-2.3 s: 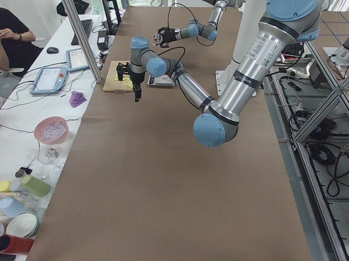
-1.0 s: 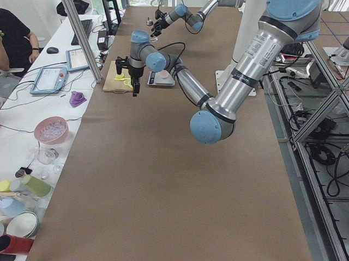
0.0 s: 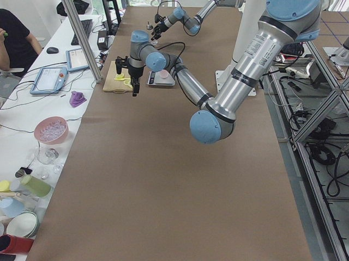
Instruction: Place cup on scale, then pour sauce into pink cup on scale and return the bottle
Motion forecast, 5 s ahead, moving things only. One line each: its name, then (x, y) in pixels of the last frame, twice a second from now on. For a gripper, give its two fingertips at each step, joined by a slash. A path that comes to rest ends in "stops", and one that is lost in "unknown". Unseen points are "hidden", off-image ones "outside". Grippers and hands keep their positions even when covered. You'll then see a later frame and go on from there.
robot's left gripper: (134, 97)/(133, 86) (134, 97)/(133, 86) (134, 97)/(133, 86) (134, 97)/(133, 86) (134, 97)/(133, 86) (134, 97)/(133, 87) (135, 98)/(133, 87) (135, 98)/(133, 88) (135, 97)/(133, 87) (135, 97)/(133, 87) (126, 102)/(128, 92)
robot's right gripper: (153, 40)/(153, 35) (153, 41)/(153, 36) (153, 41)/(153, 36) (153, 41)/(153, 35) (154, 40)/(155, 34) (158, 38)/(159, 31) (167, 30)/(167, 24) (170, 19)/(169, 15) (164, 9)/(163, 5) (161, 5)/outside (164, 6)/(162, 2)

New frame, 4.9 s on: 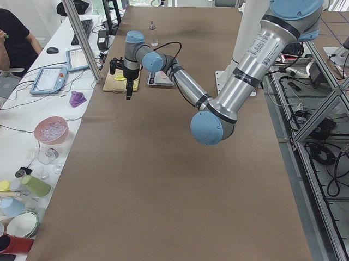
robot's left gripper: (128, 100)/(129, 90) (126, 117)/(129, 106) (126, 148)/(129, 133) (128, 168)/(129, 150) (132, 187)/(132, 167) (134, 186)/(135, 167) (133, 183)/(134, 164) (132, 182)/(133, 163) (132, 182)/(134, 163) (133, 182)/(134, 163) (136, 181)/(136, 162)
robot's right gripper: (163, 6)/(161, 1) (167, 8)/(166, 4) (170, 10)/(170, 6) (172, 11)/(171, 7) (172, 11)/(172, 7) (173, 10)/(172, 6) (173, 8)/(173, 3) stops

